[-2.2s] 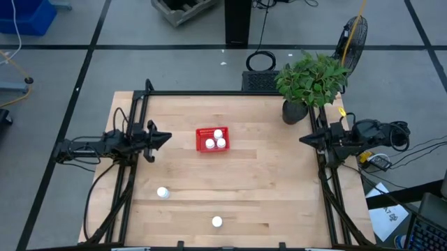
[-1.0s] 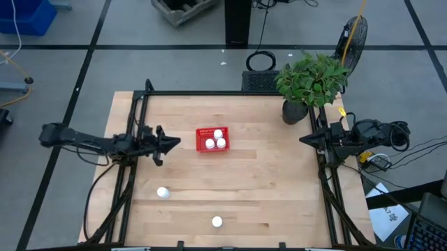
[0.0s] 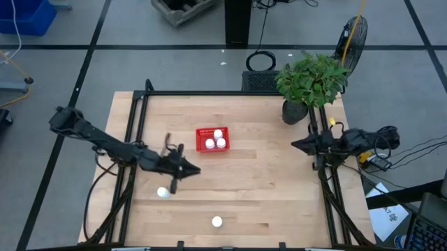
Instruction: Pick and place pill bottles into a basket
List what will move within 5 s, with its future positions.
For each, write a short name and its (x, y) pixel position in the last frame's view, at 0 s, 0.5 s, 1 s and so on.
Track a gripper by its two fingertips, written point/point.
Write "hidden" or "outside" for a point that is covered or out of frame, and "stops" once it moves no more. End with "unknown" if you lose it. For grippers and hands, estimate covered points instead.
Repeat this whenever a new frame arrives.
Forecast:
white pill bottle: (217, 221) (217, 221) (217, 221) (217, 221) (217, 221) (217, 221) (218, 218) (217, 211) (205, 181) (208, 149) (208, 134)
robot's left gripper: (201, 170)/(201, 172) (212, 197)/(210, 211) (216, 210)/(213, 226) (218, 211)/(216, 229) (219, 212)/(217, 229) (221, 214)/(220, 229) (222, 216)/(221, 225) (221, 208)/(220, 216) (209, 175)/(210, 184) (208, 137)/(210, 145) (208, 124)/(210, 130)
robot's right gripper: (294, 143)/(294, 143) (281, 153)/(281, 153) (281, 150)/(281, 150) (281, 150)/(281, 150) (281, 150)/(281, 150) (279, 153)/(279, 153) stops

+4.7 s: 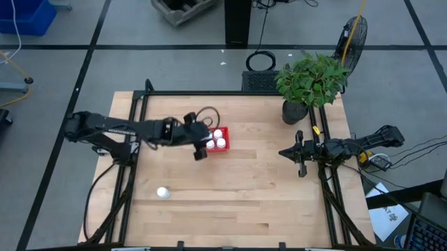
robot's left gripper: (209, 130)/(211, 137) (208, 123)/(210, 129) (206, 129)/(208, 135) (206, 129)/(208, 135) (208, 129)/(210, 135) (210, 129)/(213, 137) (210, 128)/(214, 137) (202, 126)/(205, 135) (183, 171)/(180, 183) (173, 196)/(167, 210) (165, 195)/(158, 209)

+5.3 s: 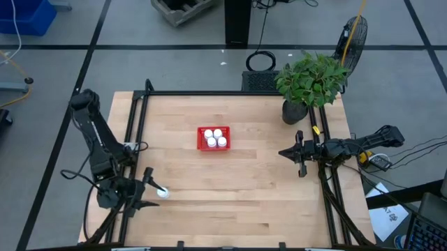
white pill bottle: (163, 192) (163, 192) (163, 192) (163, 192) (163, 192) (163, 192) (167, 186) (177, 168) (187, 148) (197, 141) (202, 138)
robot's left gripper: (165, 192)/(160, 206) (163, 189)/(158, 202) (163, 185)/(158, 198) (165, 185)/(160, 198) (166, 186)/(162, 198) (167, 186)/(163, 197) (168, 183)/(167, 191) (178, 164)/(179, 171) (185, 143)/(187, 148) (197, 133)/(200, 140) (201, 131)/(205, 137)

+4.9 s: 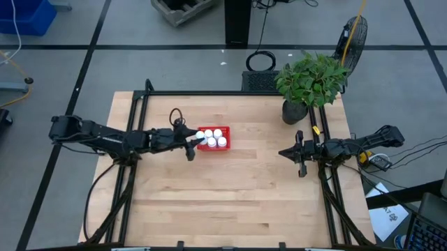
robot's left gripper: (201, 132)/(204, 138) (205, 136)/(208, 142) (206, 139)/(209, 145) (207, 136)/(210, 145) (201, 155)/(201, 156) (187, 158)/(187, 158) (178, 156)/(178, 157) (174, 153)/(174, 154) stops
robot's right gripper: (279, 154)/(279, 154) (279, 154)/(279, 154) (279, 154)/(279, 154) (279, 154)/(279, 154) (279, 154)/(279, 154) (279, 154)/(279, 154) (281, 151)/(281, 151) (281, 149)/(281, 149) (280, 144)/(280, 144) stops

